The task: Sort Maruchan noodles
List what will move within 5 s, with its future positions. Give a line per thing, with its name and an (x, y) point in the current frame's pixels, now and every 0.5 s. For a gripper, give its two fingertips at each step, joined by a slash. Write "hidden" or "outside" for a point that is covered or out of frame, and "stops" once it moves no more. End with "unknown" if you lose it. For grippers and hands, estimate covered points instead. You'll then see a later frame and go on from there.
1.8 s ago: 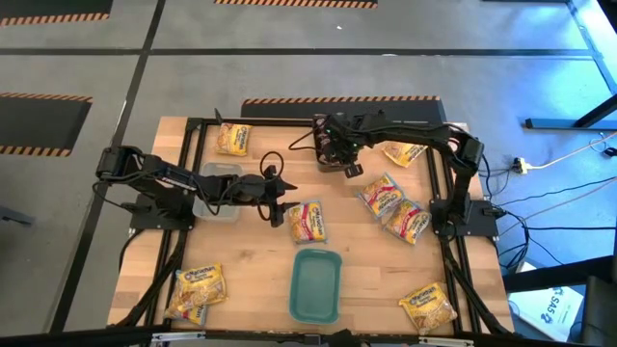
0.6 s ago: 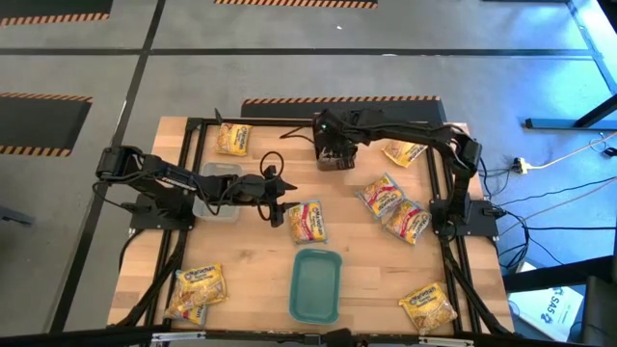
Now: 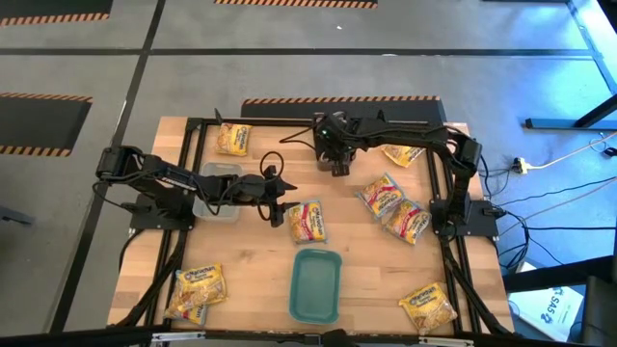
robot's left gripper: (297, 189)/(300, 203) (297, 189)/(300, 203) (295, 191)/(298, 205) (295, 199)/(297, 213) (297, 201)/(300, 214) (292, 210)/(296, 222) stops
robot's right gripper: (327, 153)/(327, 152) (330, 151)/(330, 145) (333, 168)/(333, 156) (325, 201)/(325, 191) (318, 218)/(317, 208) (318, 219)/(318, 209) (323, 216)/(327, 202) (323, 217)/(328, 204) (323, 228)/(328, 218) (320, 232)/(323, 221) (315, 224)/(320, 215)

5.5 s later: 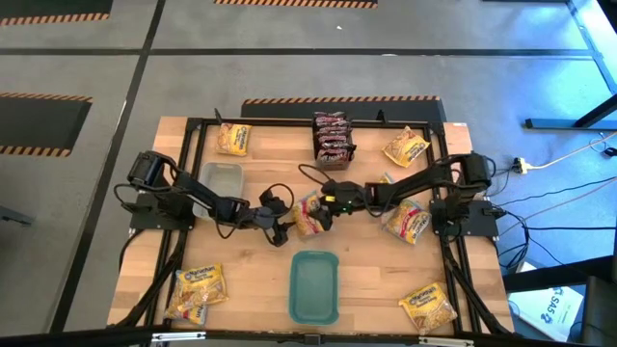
yellow and pink Maruchan noodle packet: (308, 215) (308, 217) (309, 216) (309, 215) (302, 210) (299, 207) (303, 206) (303, 206) (304, 203) (302, 204) (311, 217)
robot's left gripper: (292, 210)/(297, 222) (292, 209)/(297, 221) (292, 211)/(296, 224) (295, 198)/(299, 214) (297, 204)/(300, 218) (298, 209)/(299, 217) (302, 207)/(303, 217) (303, 205)/(303, 214) (304, 201)/(305, 211) (304, 201)/(305, 214) (284, 217)/(284, 231)
robot's right gripper: (306, 216)/(312, 205) (305, 219)/(308, 210) (310, 217)/(311, 213) (308, 215)/(308, 210) (298, 212)/(297, 205) (306, 216)/(305, 205) (312, 217)/(310, 201) (324, 208)/(322, 191) (309, 214)/(308, 198) (306, 206)/(306, 200) (318, 217)/(317, 211)

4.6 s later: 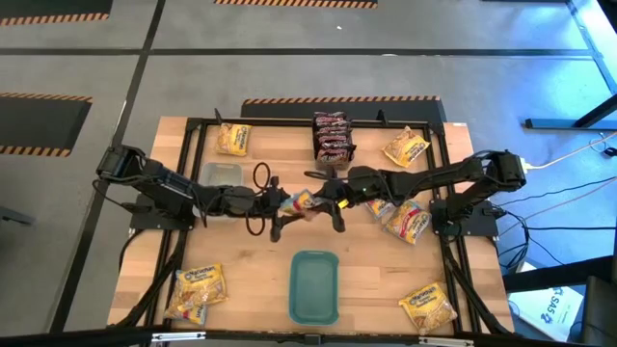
yellow and pink Maruchan noodle packet: (302, 204) (312, 219) (316, 253) (316, 259) (316, 261) (318, 260) stops
yellow and pink Maruchan noodle packet: (382, 196) (382, 196) (382, 196) (382, 196) (382, 196) (382, 196) (382, 196) (382, 196) (382, 196) (362, 198) (344, 200)
robot's left gripper: (304, 203)/(305, 217) (283, 219)/(283, 232) (280, 230)/(280, 244) (275, 243)/(274, 257) (274, 242)/(273, 257) (275, 242)/(274, 256) (275, 242)/(274, 256) (275, 241)/(274, 255) (276, 235)/(276, 249) (276, 233)/(277, 247) (280, 227)/(282, 241)
robot's right gripper: (306, 207)/(306, 201) (319, 224)/(318, 219) (323, 253)/(322, 247) (319, 263)/(318, 257) (320, 264)/(320, 257) (320, 263)/(320, 256) (317, 271)/(316, 255) (337, 245)/(337, 229) (377, 201)/(384, 194) (371, 199)/(376, 194) (344, 204)/(347, 197)

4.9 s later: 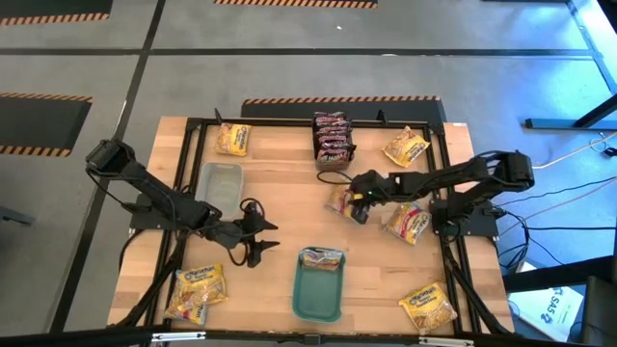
yellow and pink Maruchan noodle packet: (346, 200) (335, 200) (334, 200) (334, 200) (331, 198) (329, 197) (325, 195) (320, 194) (319, 194) (316, 202) (314, 215)
robot's left gripper: (278, 229)/(280, 243) (287, 214)/(289, 227) (299, 189)/(303, 201) (314, 196)/(316, 208) (315, 192)/(317, 204) (310, 195)/(313, 206) (312, 196)/(314, 207) (314, 199)/(316, 211) (311, 201)/(313, 213) (300, 213)/(302, 226) (299, 244)/(298, 259)
robot's right gripper: (348, 203)/(351, 196) (336, 203)/(337, 195) (347, 200)/(349, 192) (352, 201)/(355, 197) (349, 205)/(358, 201) (335, 203)/(344, 198) (324, 200)/(332, 194) (318, 200)/(323, 193) (319, 197)/(321, 194) (325, 195)/(326, 191) (320, 219)/(320, 213)

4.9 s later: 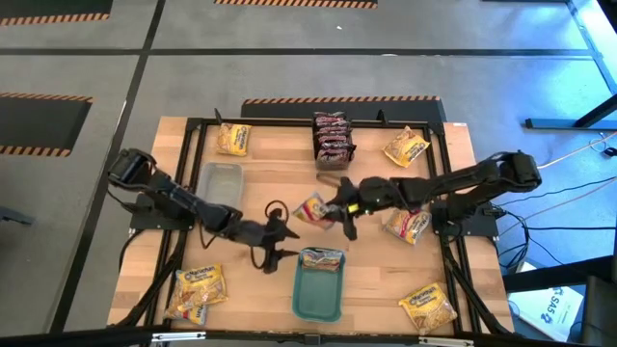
yellow and pink Maruchan noodle packet: (314, 211) (313, 241) (320, 264) (320, 269) (321, 270) stops
robot's left gripper: (299, 240)/(299, 254) (293, 261)/(290, 277) (293, 261)/(291, 278) (294, 260)/(292, 276) (294, 260)/(292, 276) (294, 260)/(291, 276) (295, 256)/(293, 272) (295, 255)/(294, 271) (296, 253)/(295, 269) stops
robot's right gripper: (320, 217)/(320, 211) (321, 246)/(320, 239) (326, 276)/(325, 269) (325, 275)/(323, 268) (324, 273)/(323, 265) (331, 275)/(327, 258) (347, 258)/(343, 240) (363, 238)/(363, 221) (378, 233)/(379, 218) (391, 223)/(395, 214) (405, 224)/(407, 221)

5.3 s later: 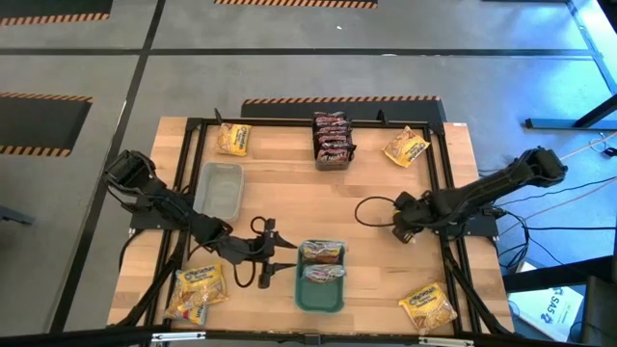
yellow and pink Maruchan noodle packet: (410, 222) (381, 216) (362, 212) (354, 211) (351, 210) (350, 210) (349, 210) (346, 210) (340, 209) stops
robot's left gripper: (298, 249)/(297, 265) (298, 247)/(298, 263) (298, 246)/(298, 262) (300, 241)/(300, 256) (308, 216)/(310, 230) (320, 206)/(323, 217) (327, 211)/(330, 222) (328, 210)/(331, 222) (328, 211)/(331, 223) (328, 213)/(330, 226) (313, 210)/(316, 224)
robot's right gripper: (403, 220)/(406, 217) (374, 214)/(376, 211) (356, 212)/(357, 208) (344, 211)/(345, 206) (362, 210)/(364, 206) (369, 210)/(374, 204) (362, 215)/(370, 208) (350, 216)/(358, 209) (337, 217)/(343, 208) (335, 216)/(339, 208) (334, 212)/(336, 207)

